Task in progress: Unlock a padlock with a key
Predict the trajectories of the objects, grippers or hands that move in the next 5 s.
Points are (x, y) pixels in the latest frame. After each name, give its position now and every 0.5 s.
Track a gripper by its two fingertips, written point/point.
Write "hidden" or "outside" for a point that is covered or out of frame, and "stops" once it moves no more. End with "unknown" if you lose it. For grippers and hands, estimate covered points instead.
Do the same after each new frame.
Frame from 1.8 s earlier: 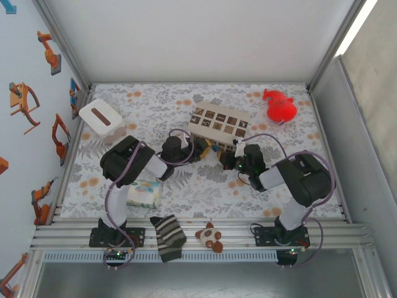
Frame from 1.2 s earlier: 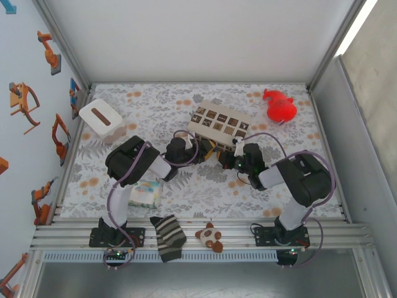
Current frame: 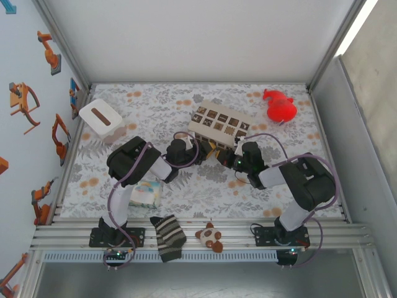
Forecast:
robot's right gripper: (216, 154)/(216, 154) (215, 151)/(215, 151) (215, 149)/(217, 151) (218, 146)/(223, 149) (220, 162)/(228, 155) (219, 174)/(222, 163) (219, 165)/(221, 158) (216, 160)/(217, 155) (214, 157)/(214, 155) (214, 155)/(214, 155) (213, 153)/(213, 153)

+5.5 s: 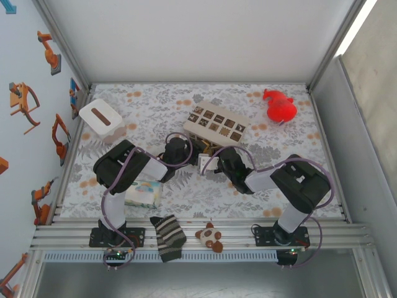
beige plastic basket: (216, 127) (216, 126) (216, 126) (218, 128) (220, 130) (222, 131) (223, 131) (224, 132) (224, 132) (223, 129) (220, 128)
robot's left gripper: (210, 145)/(211, 144) (212, 145)/(212, 144) (212, 145)/(213, 144) (212, 151)/(214, 145) (183, 132)/(190, 125) (166, 132)/(177, 126) (164, 130)/(176, 124) (163, 127)/(175, 121) (186, 116)/(196, 113) (189, 128)/(200, 125) (187, 133)/(197, 131)
robot's right gripper: (212, 149)/(212, 149) (212, 150)/(212, 150) (213, 150)/(213, 150) (214, 154)/(214, 154) (221, 157)/(221, 157) (228, 160)/(228, 160) (227, 162)/(228, 162) (227, 159)/(233, 162) (230, 148)/(237, 153) (230, 143)/(238, 148) (229, 140)/(237, 144)

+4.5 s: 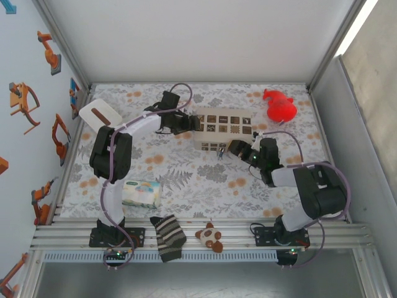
small blue padlock: (220, 153) (221, 150) (221, 150) (220, 150) (219, 150) (219, 150) (219, 150) (220, 150) (220, 149) (225, 149) (233, 148)
small silver key: (220, 158) (223, 155) (223, 155) (221, 154) (221, 154) (221, 154) (221, 154) (221, 155) (222, 154) (227, 154) (235, 153)
robot's left gripper: (189, 128)/(200, 125) (187, 133)/(197, 131) (187, 133)/(197, 131) (187, 133)/(197, 131) (186, 133)/(197, 130) (186, 133)/(197, 130) (186, 133)/(197, 131) (186, 133)/(196, 131) (185, 134)/(196, 131) (185, 134)/(195, 132) (178, 133)/(190, 130)
robot's right gripper: (230, 143)/(238, 148) (229, 140)/(237, 144) (227, 145)/(232, 149) (221, 141)/(227, 145) (218, 141)/(223, 144) (219, 142)/(222, 144) (221, 146)/(223, 147) (222, 146)/(223, 147) (223, 145)/(223, 146) (229, 143)/(229, 143) (238, 146)/(238, 146)

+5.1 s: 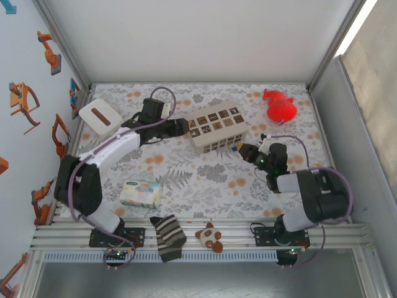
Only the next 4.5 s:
small blue padlock: (234, 148) (242, 165) (232, 190) (229, 190) stops
small silver key: (236, 153) (241, 168) (230, 194) stops
robot's left gripper: (175, 127)/(188, 125) (140, 128)/(158, 127) (120, 136)/(142, 132) (119, 137)/(140, 134) (110, 137)/(135, 132) (92, 142)/(115, 133) (96, 144)/(118, 136) (104, 143)/(126, 139) (110, 142)/(131, 139) (108, 137)/(128, 134)
robot's right gripper: (239, 145)/(239, 145) (245, 158)/(245, 158) (232, 183)/(232, 183) (224, 182)/(227, 183) (239, 150)/(250, 149) (265, 147)/(289, 148) (271, 147)/(293, 150) (267, 143)/(288, 145) (271, 136)/(292, 139) (270, 136)/(291, 139)

